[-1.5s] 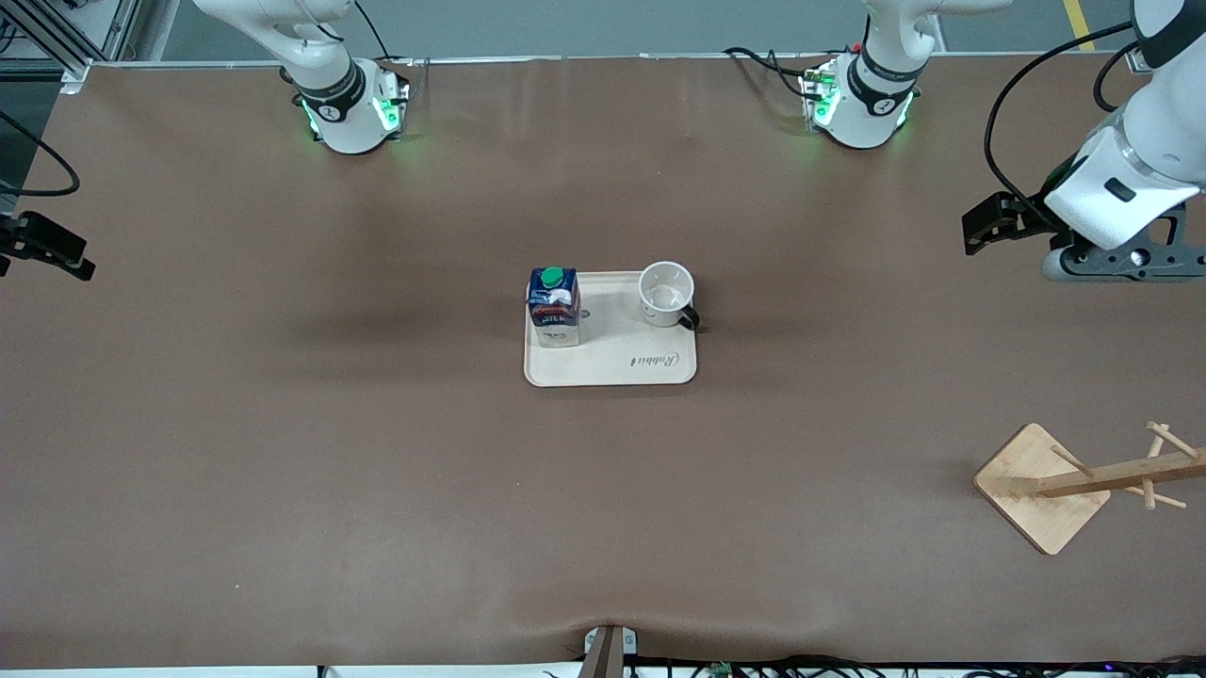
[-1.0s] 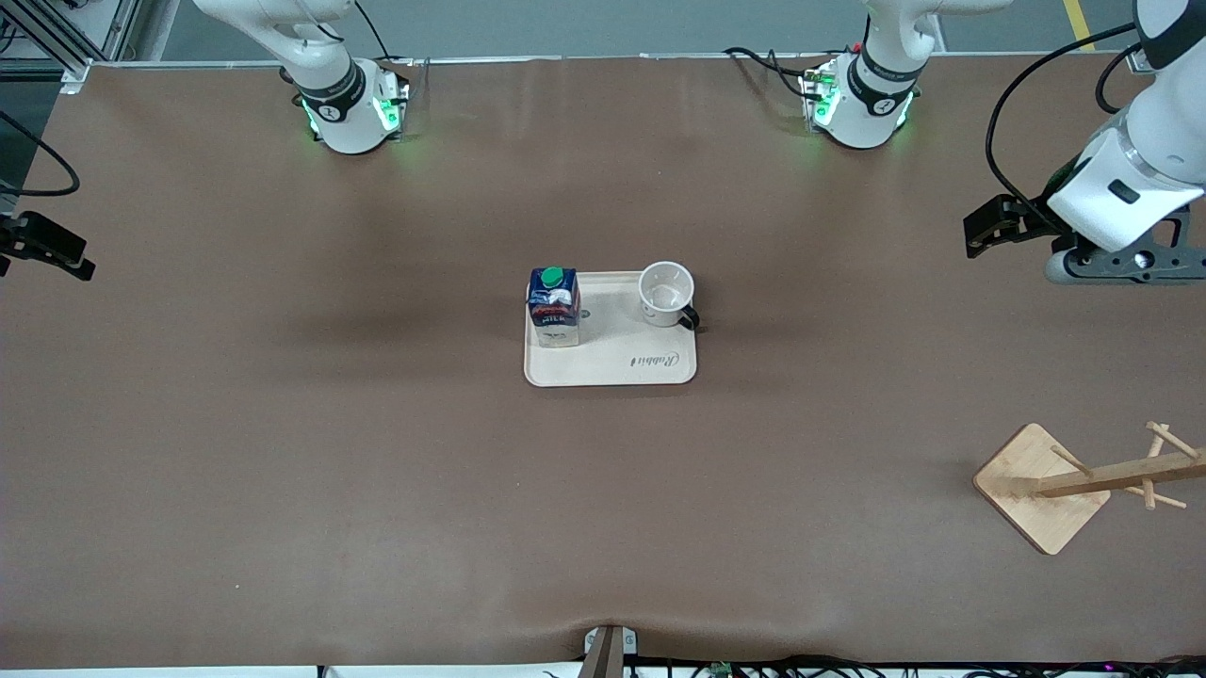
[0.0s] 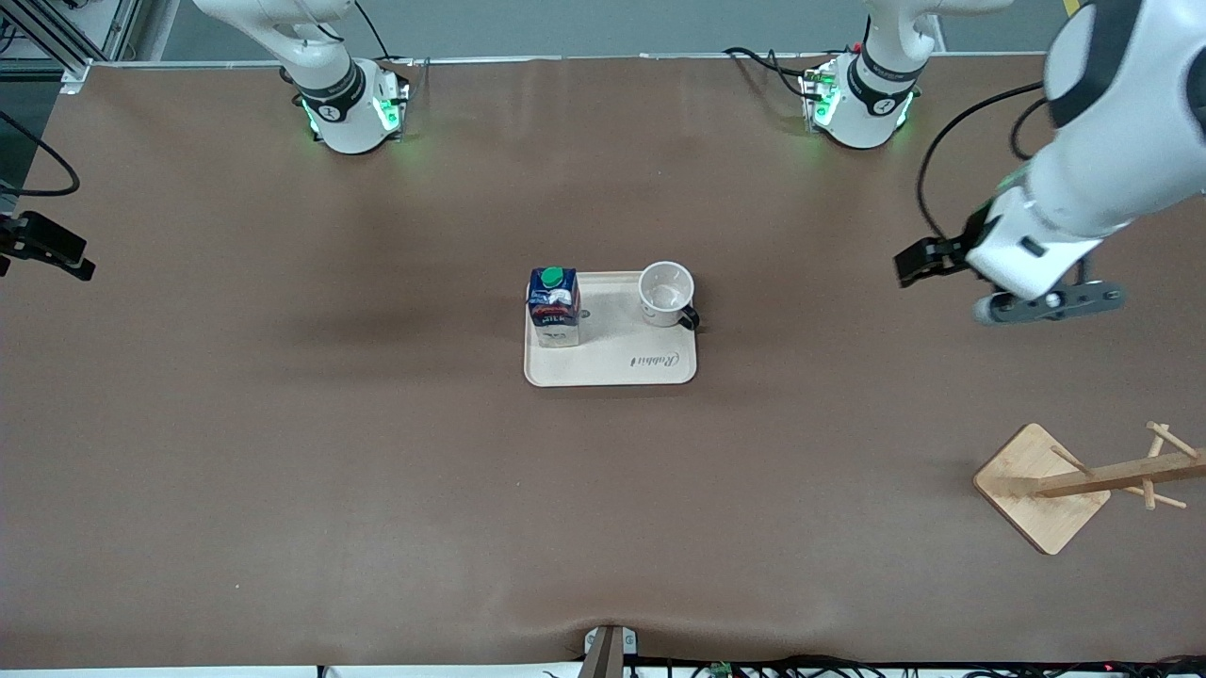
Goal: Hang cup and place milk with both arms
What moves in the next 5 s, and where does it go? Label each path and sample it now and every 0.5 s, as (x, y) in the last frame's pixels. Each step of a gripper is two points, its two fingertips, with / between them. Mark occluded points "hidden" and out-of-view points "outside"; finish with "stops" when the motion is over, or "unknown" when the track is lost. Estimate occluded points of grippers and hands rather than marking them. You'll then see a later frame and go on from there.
white smiley mug with black handle: (667, 296) (667, 296) (667, 296) (666, 296) (663, 297) (660, 299) (665, 307) (703, 320) (793, 335) (920, 345) (993, 355)
robot's left gripper: (907, 275)/(978, 267) (795, 298)/(857, 286) (712, 291)/(765, 273) (682, 278)/(728, 258) (673, 276)/(705, 261) (676, 281)/(683, 278) (678, 288)/(680, 287) (723, 304)/(726, 304) (825, 327)/(828, 326) (958, 346)/(962, 346) (1048, 347)/(1052, 348)
robot's right gripper: (8, 269)/(87, 273) (8, 269)/(87, 273) (8, 269)/(87, 273) (9, 269)/(88, 274) (20, 278)/(98, 282) (64, 298)/(136, 300) (82, 311)/(149, 313) (132, 300)/(191, 307) (206, 282)/(265, 295) (333, 247)/(396, 263) (485, 265)/(543, 279)

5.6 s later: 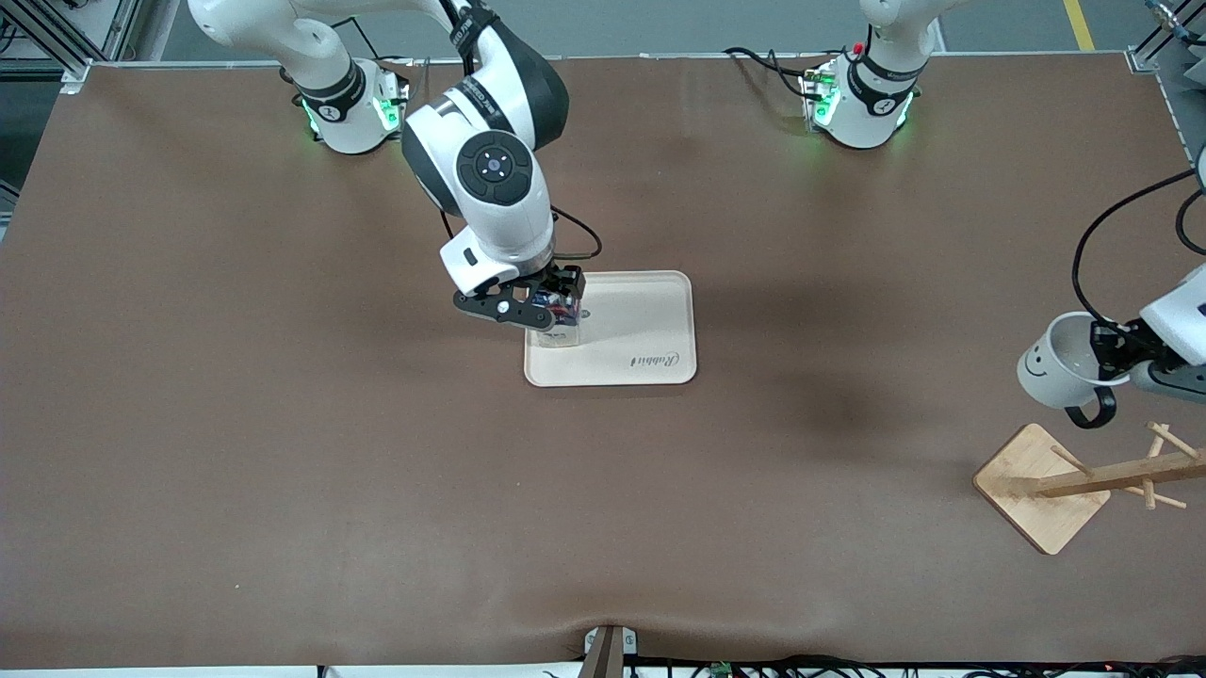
white smiley mug with black handle: (1065, 365) (1085, 384) (1106, 388) (1116, 402) (1126, 416) (1134, 428) (1131, 435) stops
blue and white milk carton: (554, 307) (554, 307) (554, 307) (537, 310) (520, 314) (478, 318) (287, 325) (193, 345) (202, 345) (221, 330) (226, 328)
robot's left gripper: (1104, 370)/(1108, 371) (1125, 389)/(1129, 390) (1149, 393)/(1153, 394) (1167, 395)/(1171, 396) (1156, 399)/(1198, 411) (1115, 357)/(1193, 375) (1086, 295)/(1164, 310) (1096, 251)/(1180, 265) (1050, 229)/(1130, 236) (1022, 250)/(1099, 243) (1023, 254)/(1098, 243)
robot's right gripper: (506, 283)/(562, 296) (513, 284)/(569, 298) (534, 286)/(588, 300) (525, 293)/(574, 305) (534, 298)/(563, 306) (457, 297)/(486, 312) (222, 318)/(256, 331) (122, 346)/(152, 355) (147, 333)/(174, 342) (171, 320)/(196, 328) (166, 314)/(201, 326)

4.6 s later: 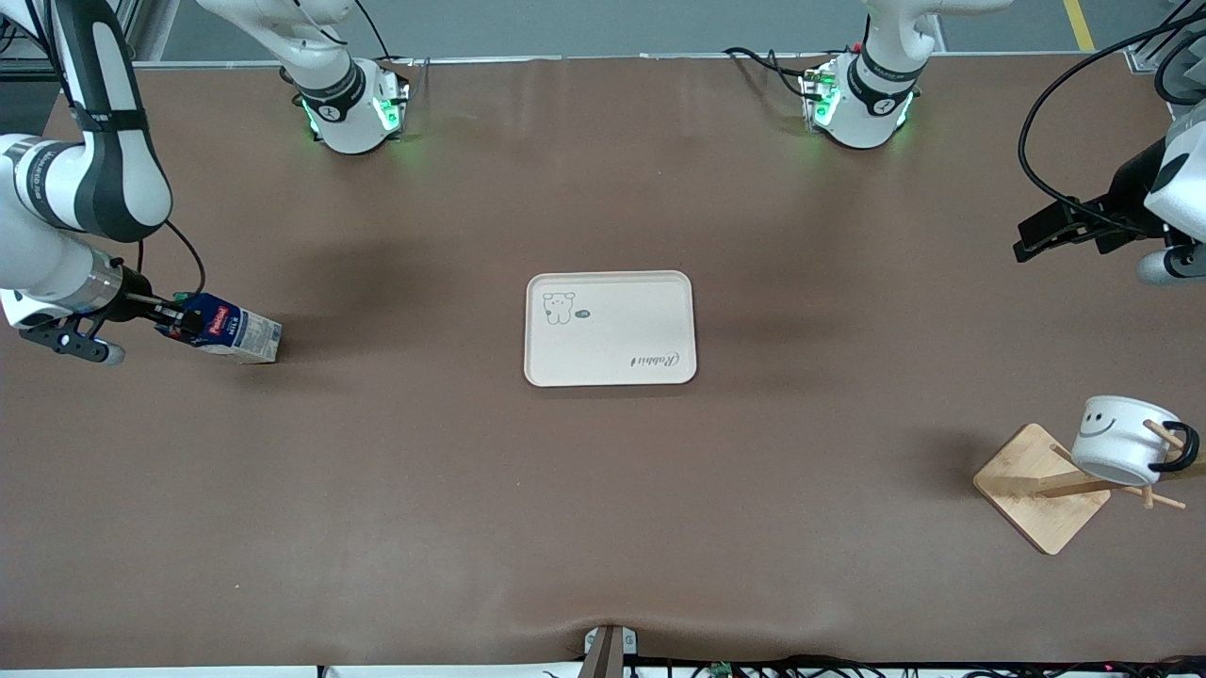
robot's left gripper: (1020, 252)/(1097, 244) (1020, 254)/(1095, 244) (1010, 241)/(1087, 232) (1024, 218)/(1103, 207) (1018, 230)/(1095, 219) (1016, 229)/(1092, 219) (1015, 228)/(1092, 218) (1027, 218)/(1107, 210) (1032, 214)/(1112, 206) stops
robot's right gripper: (171, 319)/(197, 327) (164, 314)/(201, 326) (137, 308)/(187, 325) (56, 301)/(119, 318) (46, 298)/(114, 314) (25, 282)/(97, 287) outside/(73, 231) (6, 210)/(87, 211) outside/(74, 217) stops

